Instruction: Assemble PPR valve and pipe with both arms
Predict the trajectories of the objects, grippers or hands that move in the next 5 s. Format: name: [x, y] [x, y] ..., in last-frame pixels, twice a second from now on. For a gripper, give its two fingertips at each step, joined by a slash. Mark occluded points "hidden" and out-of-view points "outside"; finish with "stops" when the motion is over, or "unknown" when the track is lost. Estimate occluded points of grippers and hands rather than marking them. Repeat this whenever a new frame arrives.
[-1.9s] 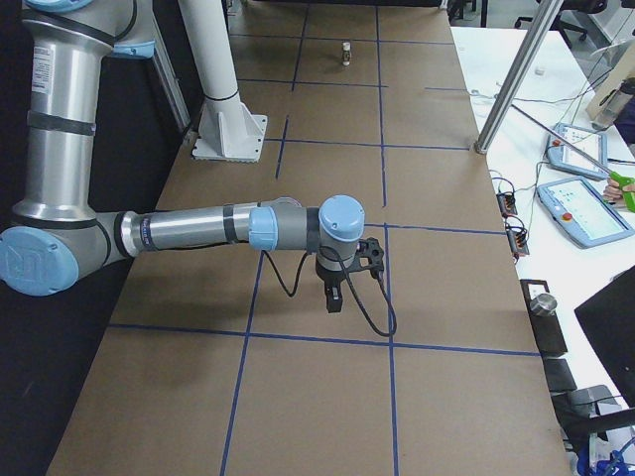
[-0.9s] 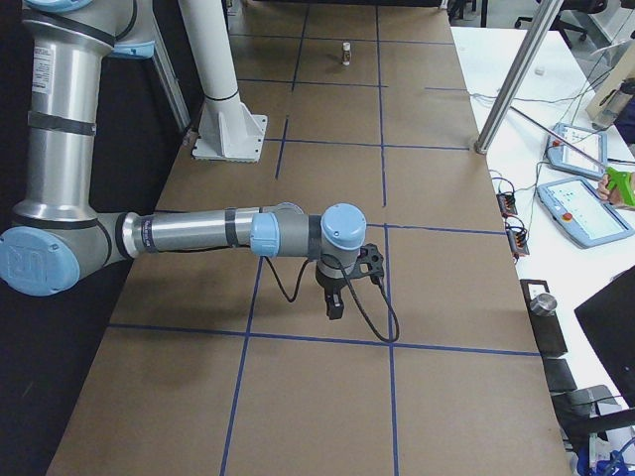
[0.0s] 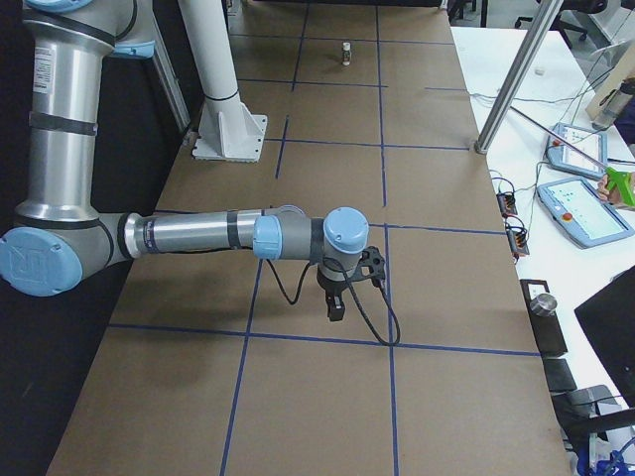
white and brass PPR pipe fitting: [346, 54] [346, 54] [346, 54] [346, 54] [346, 54] [346, 54] [346, 54] [353, 61] [344, 87] [333, 121] [334, 126]
robot's left gripper: outside/[344, 6] [350, 15]/[348, 22] [347, 39]/[348, 47] [345, 47]/[345, 56] [344, 49]/[345, 57] [344, 52]/[344, 56] [344, 52]/[345, 56] [352, 55]/[352, 58] [344, 81]/[344, 85] [334, 112]/[334, 117] [336, 122]/[336, 127]
robot's right gripper: [326, 281]/[332, 314] [326, 279]/[332, 312] [327, 277]/[333, 310] [327, 277]/[333, 310] [326, 279]/[332, 312] [327, 278]/[333, 311] [328, 277]/[334, 310] [329, 275]/[336, 308] [330, 274]/[337, 307] [332, 272]/[339, 305] [333, 268]/[340, 300]

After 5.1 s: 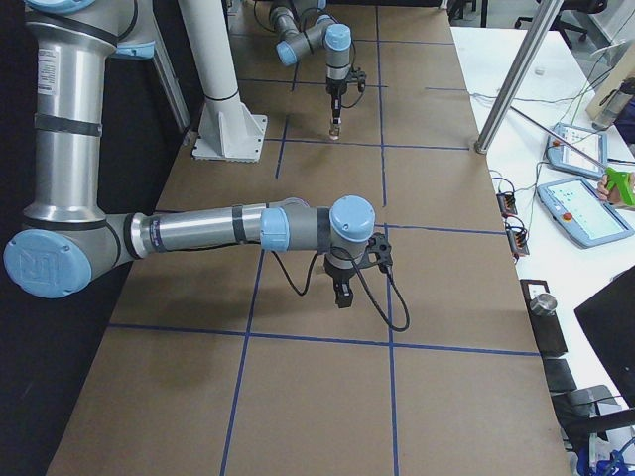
robot's left gripper: [336, 123]/[336, 129] [337, 127]/[337, 133] [338, 128]/[338, 133] [340, 128]/[340, 133] [339, 124]/[339, 134] [339, 117]/[339, 130] [340, 102]/[341, 114] [341, 96]/[343, 107] stops
robot's right gripper: [332, 267]/[340, 299] [332, 266]/[340, 298] [332, 266]/[340, 298] [332, 266]/[340, 298] [332, 266]/[340, 297] [332, 255]/[338, 286] [334, 237]/[336, 265] [333, 246]/[333, 272] [330, 250]/[331, 275] [330, 257]/[330, 276] [331, 258]/[332, 265]

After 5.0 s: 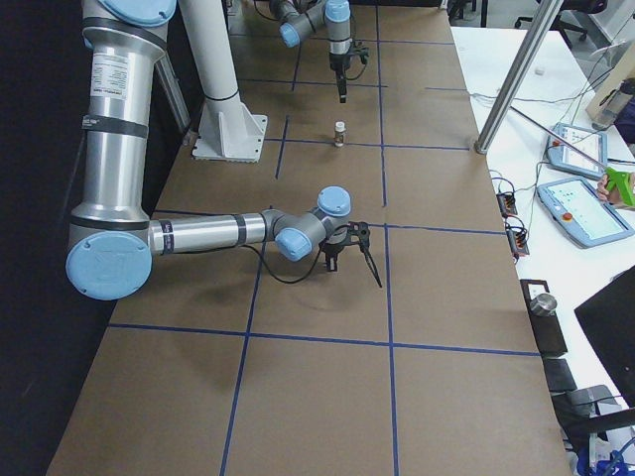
small white valve with purple handle: [329, 269] [338, 218] [343, 170] [340, 130] [339, 115] [340, 118] stops
robot's left gripper: [340, 95]/[342, 106] [340, 95]/[342, 105] [337, 86]/[338, 96] [334, 78]/[335, 88] stops
robot's right gripper: [331, 259]/[331, 267] [337, 215]/[337, 222] [343, 151]/[341, 157] [339, 110]/[337, 116] [340, 110]/[337, 115] [340, 114]/[338, 119] [339, 116]/[337, 121] [338, 117]/[336, 122] stops

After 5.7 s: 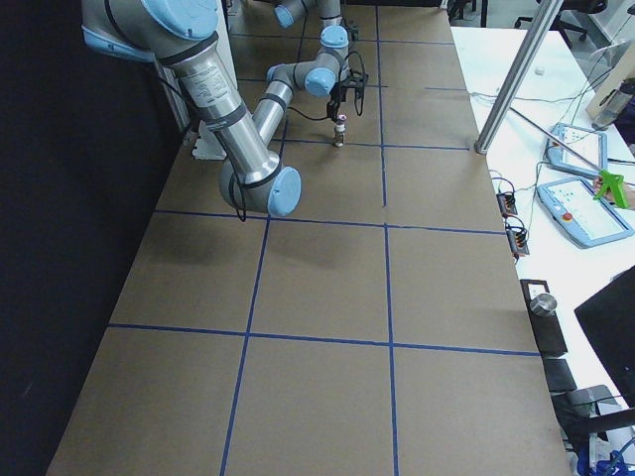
robot's left gripper: [335, 75]/[335, 84] [344, 65]/[342, 75] [353, 39]/[347, 49] [359, 9]/[353, 17] outside/[346, 1] outside/[343, 1] outside/[341, 3] stops
robot's right gripper: [343, 103]/[335, 121] [341, 120]/[334, 141] [347, 169]/[345, 191] [356, 229]/[359, 257] [355, 290]/[362, 324] [351, 302]/[358, 337] [350, 302]/[357, 338] [345, 305]/[352, 341] [342, 306]/[348, 341] [341, 303]/[347, 339] [337, 306]/[343, 341]

